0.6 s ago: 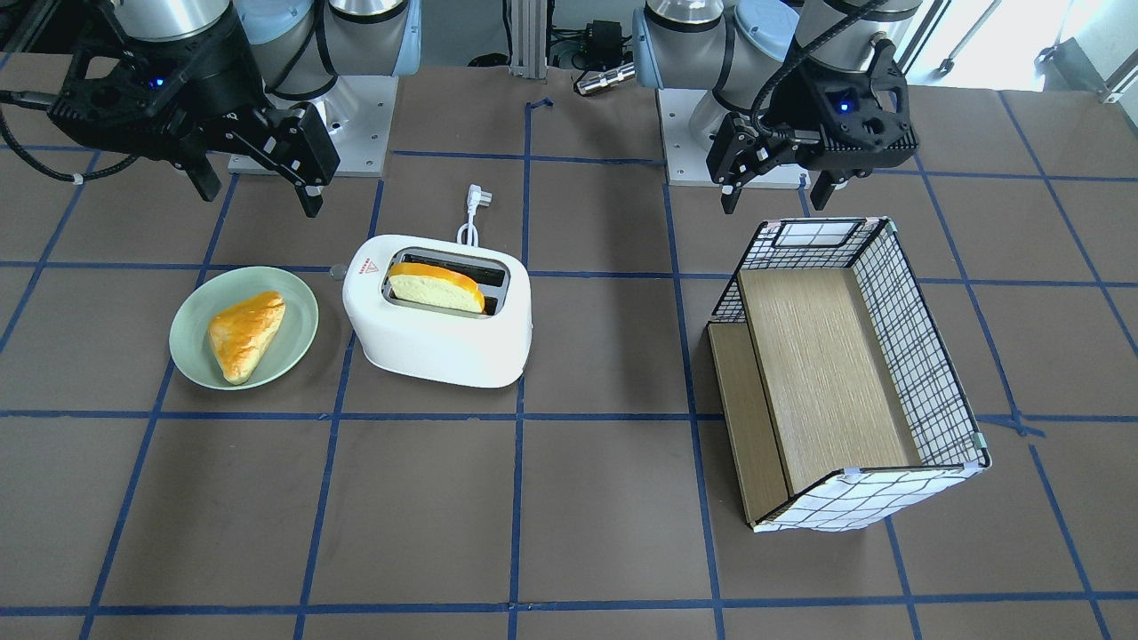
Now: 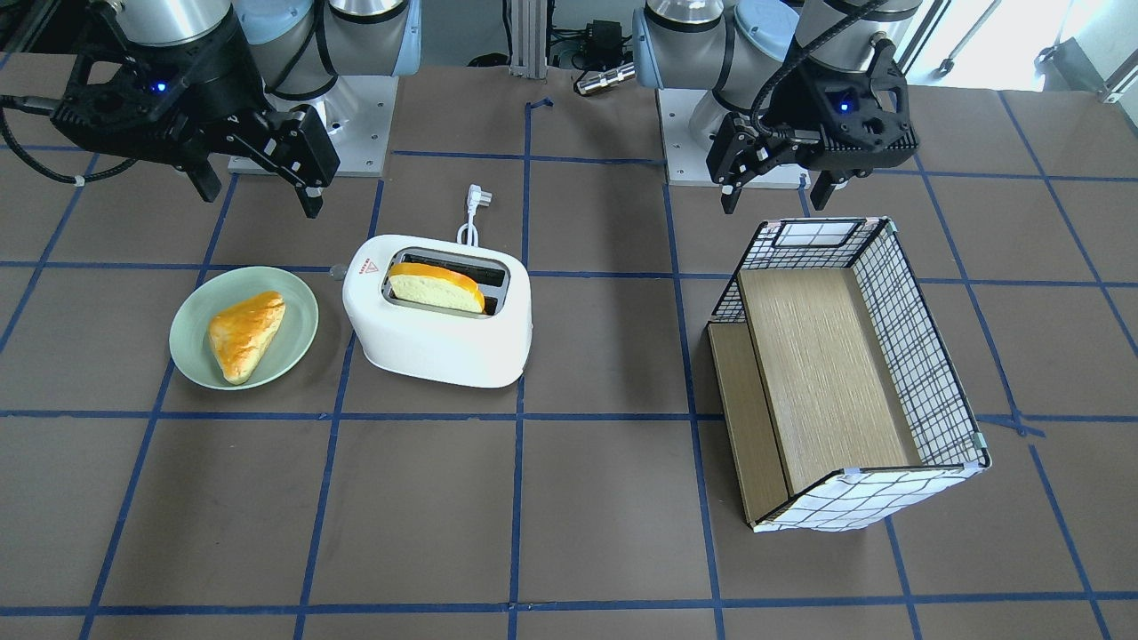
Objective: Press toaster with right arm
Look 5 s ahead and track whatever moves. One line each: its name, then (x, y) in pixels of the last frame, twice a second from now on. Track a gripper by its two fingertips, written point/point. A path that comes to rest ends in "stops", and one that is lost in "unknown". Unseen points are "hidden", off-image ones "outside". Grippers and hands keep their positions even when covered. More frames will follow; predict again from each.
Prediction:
robot's right gripper: (316, 216)/(222, 200) (319, 225)/(227, 208) (323, 221)/(234, 205) (304, 213)/(284, 211) (283, 227)/(283, 227) (314, 247)/(314, 247) (324, 260)/(324, 260) (333, 268)/(333, 268) (337, 275)/(337, 276) (338, 285)/(338, 285) (343, 293)/(343, 293)

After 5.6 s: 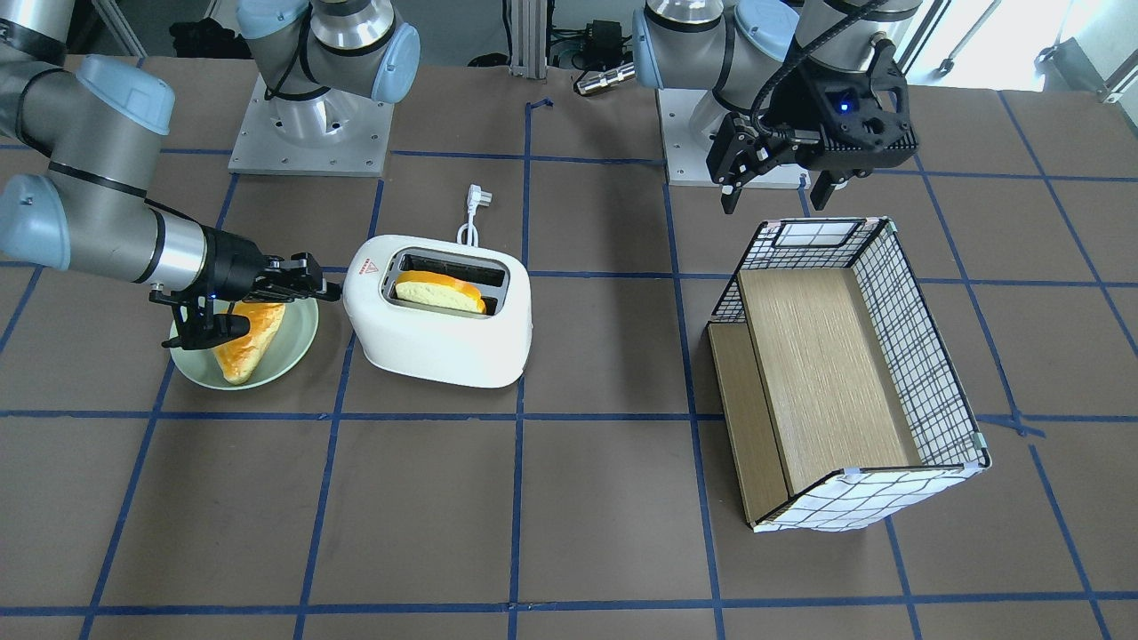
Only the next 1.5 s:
grey toaster lever: (343, 293) (341, 282) (338, 270) (338, 270)
robot's right gripper: (338, 295)/(337, 295) (291, 272)/(291, 272) (267, 225)/(266, 225) (268, 232)/(248, 229)

